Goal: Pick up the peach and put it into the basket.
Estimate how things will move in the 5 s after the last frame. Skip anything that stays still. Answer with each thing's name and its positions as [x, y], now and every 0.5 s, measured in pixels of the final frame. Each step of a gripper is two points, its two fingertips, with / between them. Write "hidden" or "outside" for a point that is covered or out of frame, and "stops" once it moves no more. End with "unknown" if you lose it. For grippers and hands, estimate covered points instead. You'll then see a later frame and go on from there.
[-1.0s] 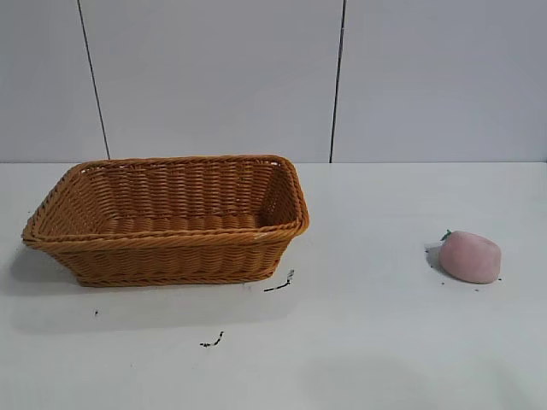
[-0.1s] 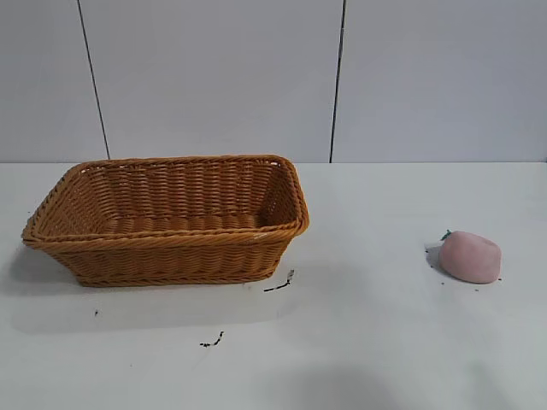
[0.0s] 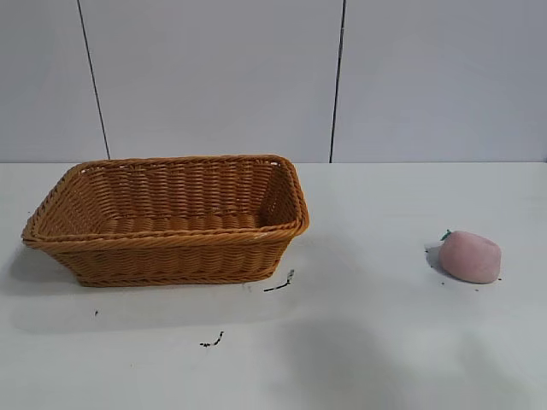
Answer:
pink plush peach: [470, 256] [470, 256] [470, 256] [470, 256] [470, 256] [470, 255] [475, 224] [451, 121] [273, 82] [245, 136] [217, 190]
black robot gripper: outside outside [462, 195]/[540, 191] [435, 230]/[516, 225] [428, 258]/[506, 254] [431, 273]/[505, 267] [468, 237]/[491, 229] [441, 136]/[468, 129] [264, 98]/[285, 91] [243, 119]/[283, 108] [222, 139]/[282, 124]

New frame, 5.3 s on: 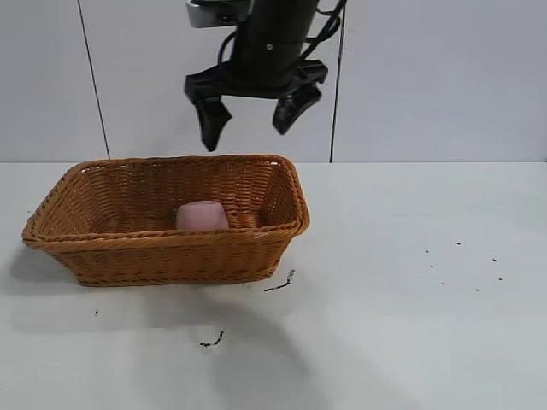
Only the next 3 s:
black robot gripper: [210, 150]/[281, 133] [353, 125]/[423, 118] [413, 88]/[492, 84] [461, 58]/[545, 57] outside outside outside

